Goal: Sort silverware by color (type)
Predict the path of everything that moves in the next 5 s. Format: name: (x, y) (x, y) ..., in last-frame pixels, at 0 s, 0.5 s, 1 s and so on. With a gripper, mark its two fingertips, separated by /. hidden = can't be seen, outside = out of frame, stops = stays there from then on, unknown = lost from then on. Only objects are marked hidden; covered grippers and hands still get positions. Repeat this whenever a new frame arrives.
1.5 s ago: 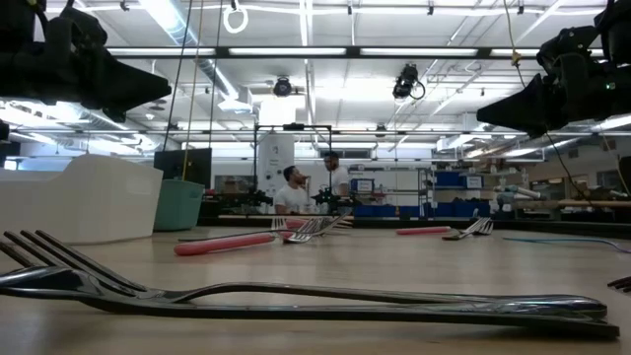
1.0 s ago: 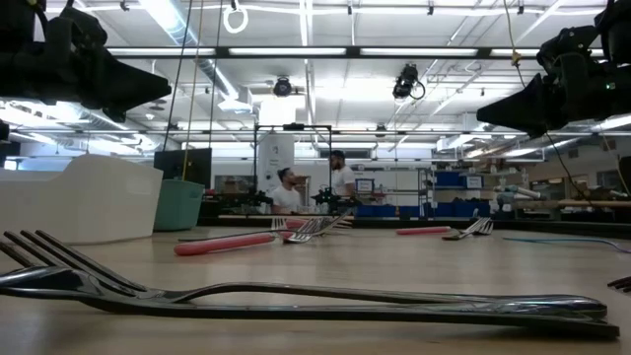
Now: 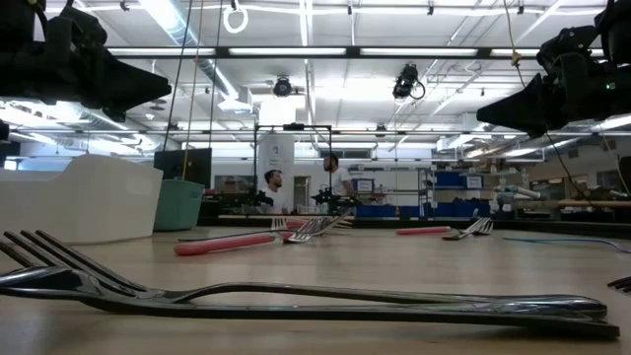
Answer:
robot's left gripper: (171, 91)/(168, 85) (171, 91)/(168, 85) (171, 91)/(168, 85) (171, 91)/(168, 85) (171, 89)/(168, 83) (171, 89)/(168, 81) (171, 77)/(168, 68) (171, 75)/(168, 66) stops

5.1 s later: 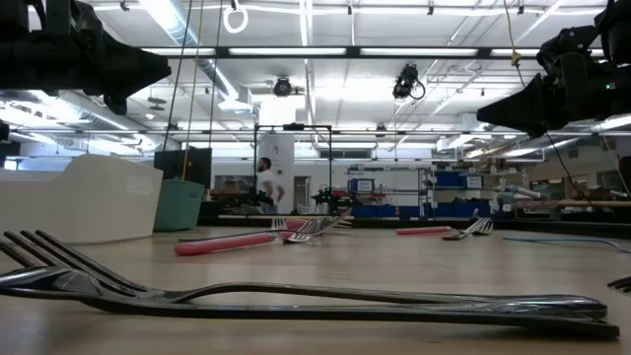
robot's left gripper: (171, 71)/(168, 63) (171, 72)/(168, 63) (171, 78)/(168, 69) (172, 78)/(169, 69) (174, 57)/(170, 44) (211, 21)/(209, 8) (261, 53)/(262, 40) (283, 113)/(281, 106) (278, 163)/(275, 160) (266, 201)/(262, 199) (253, 213)/(250, 212)

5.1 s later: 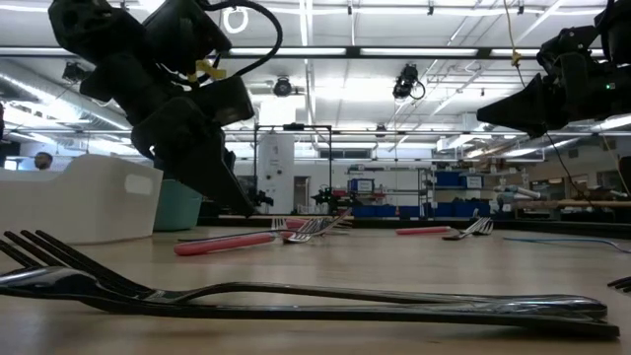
dark iridescent metal fork: (267, 231) (267, 231) (267, 234) (264, 236) (271, 227) (262, 170) (220, 119) (144, 124) (96, 128) (49, 145) (49, 143)
robot's left gripper: (252, 216)/(249, 214) (254, 239)/(252, 240) (256, 239)/(254, 240) (255, 240)/(254, 240) (267, 227)/(267, 227) (268, 169)/(268, 168) (219, 114)/(219, 112) (140, 126)/(139, 125) (75, 124)/(74, 122) (49, 147)/(48, 146) (56, 145)/(54, 144)

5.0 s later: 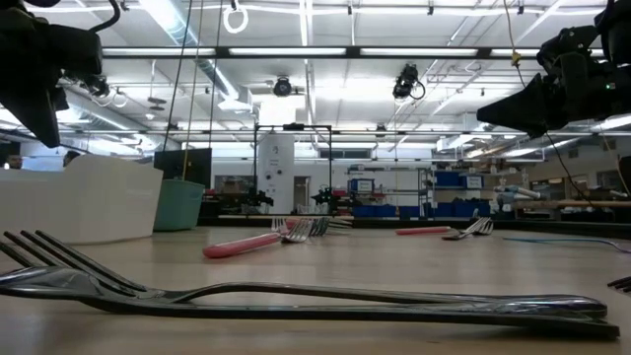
robot's left gripper: (56, 145)/(54, 144) (67, 146)/(65, 142) (104, 122)/(102, 115) (174, 55)/(171, 48) (196, 34)/(195, 30) (213, 65)/(214, 64) (223, 55)/(225, 53) (225, 59)/(228, 57) (225, 60)/(228, 59) (223, 65)/(226, 64) (222, 67)/(225, 65)
robot's right gripper: (478, 114)/(477, 118) (478, 114)/(477, 118) (478, 114)/(477, 118) (476, 92)/(475, 97) (484, 41)/(483, 50) (480, 45)/(478, 55) (441, 47)/(443, 55) (384, 34)/(390, 40) (335, 87)/(341, 93) (316, 158)/(322, 163) (316, 193)/(322, 196)

